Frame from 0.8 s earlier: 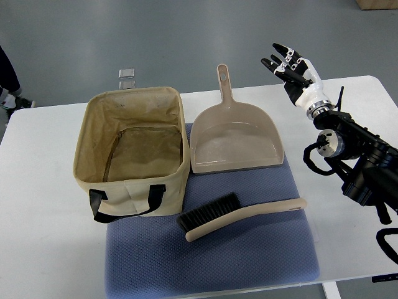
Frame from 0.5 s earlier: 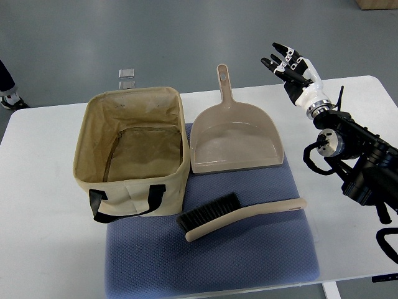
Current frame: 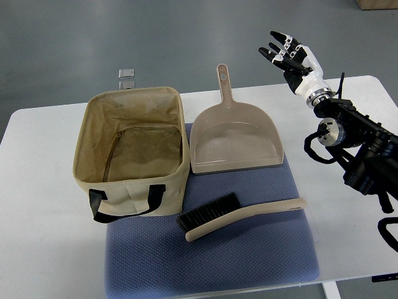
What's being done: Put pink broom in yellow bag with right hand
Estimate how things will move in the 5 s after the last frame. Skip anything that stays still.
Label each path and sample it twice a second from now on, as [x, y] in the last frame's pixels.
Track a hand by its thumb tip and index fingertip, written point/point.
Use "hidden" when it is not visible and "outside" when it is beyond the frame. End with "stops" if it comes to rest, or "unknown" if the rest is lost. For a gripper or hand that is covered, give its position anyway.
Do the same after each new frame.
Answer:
pink broom with black bristles: [236, 216] [236, 216] [236, 216] [236, 216] [236, 216] [236, 216] [236, 216] [236, 216] [235, 217] [235, 225] [233, 207]
black and white robot hand: [259, 50]/[271, 32] [257, 74]/[257, 54] [255, 99]/[242, 75] [269, 148]/[247, 127] [277, 200]/[252, 180] [276, 218]/[251, 198] [276, 220]/[251, 201] [273, 216]/[252, 202] [269, 213]/[253, 203] [266, 209]/[252, 204] [265, 185]/[252, 181]

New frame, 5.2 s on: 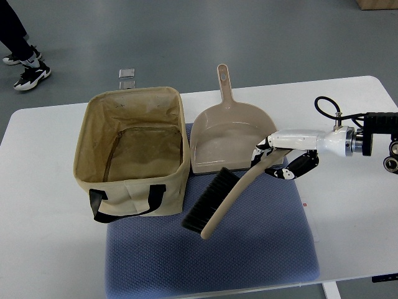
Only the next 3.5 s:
pink broom with black bristles: [232, 192] [248, 121] [214, 69] [140, 94] [127, 130] [139, 140] [142, 144] [142, 144]
black and white robot hand: [266, 171]/[252, 166] [286, 103]/[271, 97] [255, 52]/[240, 44] [178, 75]/[165, 68] [160, 105]/[145, 97] [171, 108]/[151, 92] [214, 76]/[210, 49] [258, 57]/[269, 37]

